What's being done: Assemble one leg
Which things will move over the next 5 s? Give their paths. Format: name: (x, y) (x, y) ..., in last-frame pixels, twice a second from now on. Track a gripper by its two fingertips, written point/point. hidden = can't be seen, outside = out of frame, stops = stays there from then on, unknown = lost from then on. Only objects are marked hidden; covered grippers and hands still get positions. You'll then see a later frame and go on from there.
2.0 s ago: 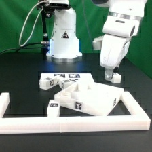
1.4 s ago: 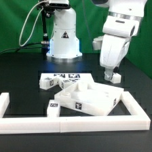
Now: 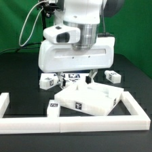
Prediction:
white table leg with tags: (53, 110) (53, 110) (53, 110) (53, 110) (51, 109) (21, 96) (26, 98) stops
gripper: (64, 86)/(86, 84) (62, 88)/(85, 88) (43, 99)/(67, 99) (38, 109)/(61, 108) (42, 107)/(52, 107) (15, 92)/(24, 92) (19, 95)/(29, 95) (19, 92)/(39, 92) (53, 78)/(74, 80) (56, 79)/(77, 82) (59, 89)/(78, 93)

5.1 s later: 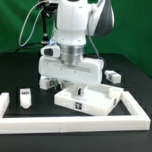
white square tabletop: (90, 98) (90, 98) (92, 99) (96, 100) (99, 102) (101, 104) (102, 106) stops
white table leg with tags: (65, 84) (65, 84) (63, 84) (62, 85) (62, 85) hidden hidden (62, 85) stops
gripper: (59, 90)/(78, 94) (62, 91)/(75, 94) (68, 93)/(69, 93) (69, 100)/(71, 100) (71, 102)/(72, 102) (72, 107)/(74, 107) (72, 109)/(74, 109) (62, 91)/(78, 92) (59, 81)/(82, 81) (52, 74)/(72, 75) (53, 74)/(73, 74)

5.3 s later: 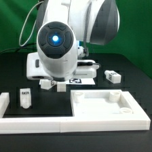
white table leg with tags: (62, 85) (62, 85) (62, 85) (68, 81) (75, 78) (81, 75) (92, 68) (109, 61) (125, 69) (137, 77) (136, 84)
gripper: (53, 79)/(73, 78) (54, 81)/(73, 80) (52, 82)/(71, 82) (52, 84)/(71, 83) (66, 80)/(74, 80) (78, 70)/(87, 69) (95, 60)/(105, 59) (100, 53)/(111, 52) (121, 63)/(132, 62) (129, 65)/(141, 64) (129, 76)/(140, 76)

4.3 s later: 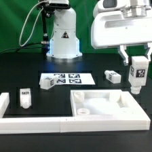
white table leg with tags: (138, 74) (136, 81) (134, 86) (130, 89) (128, 94) (128, 97) (128, 98) stops
gripper: (131, 64)/(142, 63) (126, 73)/(138, 72) (129, 77)/(140, 76) (122, 81)/(132, 81) (122, 84)/(133, 84) (121, 89)/(132, 88) (122, 89)/(132, 89) (114, 89)/(139, 87) (115, 94)/(139, 92) (123, 94)/(134, 94) (124, 92)/(135, 94)

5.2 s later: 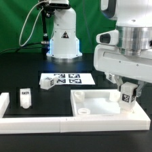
gripper: (124, 92)/(135, 95) (127, 92)/(133, 96) (119, 92)/(139, 98) (117, 93)/(143, 97) (121, 93)/(143, 92) (124, 92)/(136, 93) (123, 91)/(130, 95) (121, 89)/(131, 96) (122, 90)/(147, 93) (116, 96)/(141, 94) (121, 95)/(137, 95)

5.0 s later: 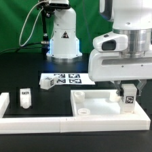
gripper: (121, 95)/(137, 95) (123, 94)/(134, 96) (125, 94)/(130, 98) (119, 92)/(137, 99) (118, 92)/(143, 95) (113, 98)/(139, 97) (120, 97)/(132, 98) (121, 96)/(131, 100) (122, 95)/(125, 100) (118, 93)/(137, 101) (115, 94)/(140, 99)

